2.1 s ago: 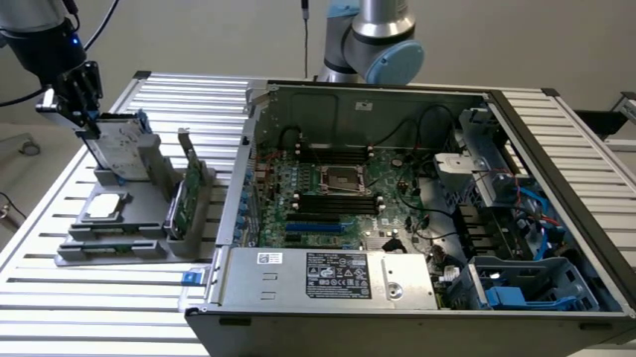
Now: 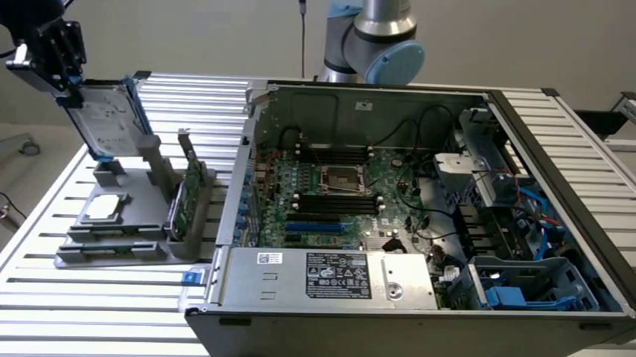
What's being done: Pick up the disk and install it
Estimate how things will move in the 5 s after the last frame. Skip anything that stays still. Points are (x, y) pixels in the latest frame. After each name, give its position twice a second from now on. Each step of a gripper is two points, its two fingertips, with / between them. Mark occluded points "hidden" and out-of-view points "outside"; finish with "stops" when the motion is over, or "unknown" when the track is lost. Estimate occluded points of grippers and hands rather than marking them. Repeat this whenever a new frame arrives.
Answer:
hard disk in blue caddy: (109, 119) (107, 105) (104, 91) (101, 76) (113, 69) (125, 62) (137, 54) (149, 48) (165, 46) (181, 44) (197, 41)
gripper: (82, 98)/(76, 106) (76, 84)/(70, 92) (72, 69)/(65, 77) (73, 52)/(66, 60) (80, 36)/(73, 43) (94, 28)/(87, 36) (108, 24)/(102, 31) (123, 20)/(118, 27) (139, 16)/(134, 24) (154, 13)/(150, 20) (171, 11)/(166, 18)

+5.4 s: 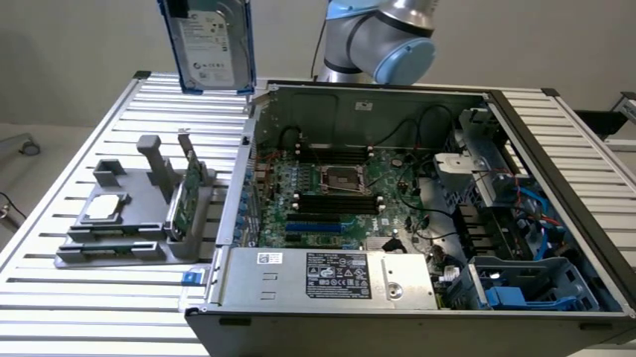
hard disk in blue caddy: (210, 40) (225, 39) (240, 38) (257, 38) (273, 40) (290, 43) (307, 47) (325, 51) (342, 56) (360, 60) (377, 65)
gripper: (184, 10)/(180, 17) (200, 8)/(197, 15) (216, 7)/(213, 14) (232, 7)/(230, 14) (249, 9)/(247, 16) (265, 12)/(265, 19) (283, 16)/(283, 24) (300, 21)/(301, 29) (318, 26)/(320, 34) (337, 31)/(339, 39) (355, 36)/(358, 45)

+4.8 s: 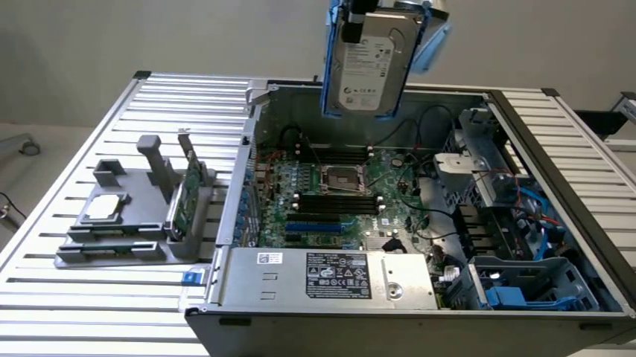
hard disk in blue caddy: (371, 62) (387, 68) (401, 74) (412, 79) (419, 84) (426, 89) (433, 94) (440, 99) (446, 105) (452, 111) (459, 118)
gripper: (347, 34)/(350, 43) (365, 40)/(369, 48) (375, 45)/(379, 54) (387, 51)/(391, 60) (393, 56)/(397, 66) (399, 61)/(404, 71) (406, 66)/(411, 77) (413, 71)/(419, 82) (419, 77)/(426, 88) (425, 83)/(431, 95) (430, 89)/(437, 102)

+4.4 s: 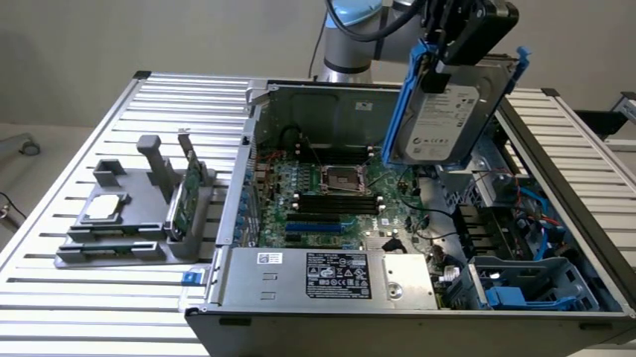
hard disk in blue caddy: (451, 110) (458, 116) (465, 124) (472, 132) (480, 140) (489, 149) (497, 157) (506, 166) (516, 175) (527, 185) (538, 195)
gripper: (424, 81)/(430, 93) (429, 88)/(436, 100) (435, 95)/(442, 108) (441, 102)/(449, 116) (448, 109)/(456, 124) (455, 117)/(464, 132) (463, 125)/(473, 141) (472, 133)/(482, 150) (482, 142)/(492, 160) (492, 151)/(503, 170) (503, 160)/(516, 180)

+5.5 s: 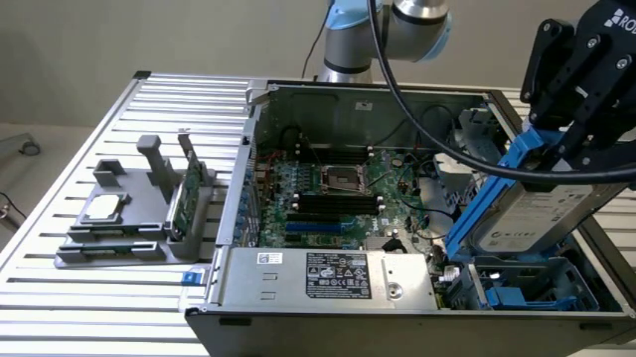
hard disk in blue caddy: (549, 204) (565, 213) (581, 223) (592, 230) (593, 236) (595, 241) (593, 242) (591, 239) (588, 237) (585, 234) (582, 233)
gripper: (518, 170)/(532, 191) (537, 179)/(552, 201) (561, 184)/(578, 207) (576, 198)/(593, 221) (578, 208)/(597, 232) (579, 208)/(597, 233) (577, 208)/(595, 232) (574, 205)/(591, 229) (571, 203)/(589, 226) (569, 200)/(586, 223) (565, 199)/(582, 222)

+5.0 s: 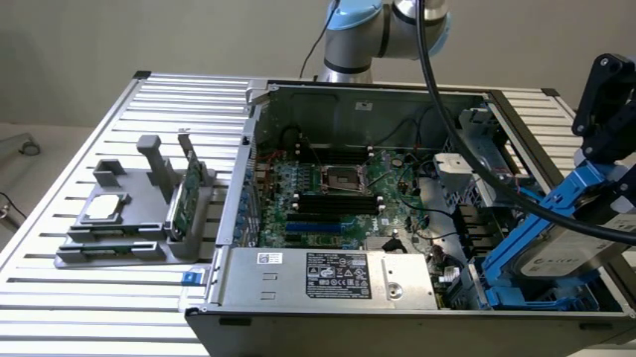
hard disk in blue caddy: (582, 233) (578, 233) (575, 233) (574, 232) stops
gripper: (565, 199)/(582, 222) (561, 198)/(577, 220) (558, 198)/(573, 220) stops

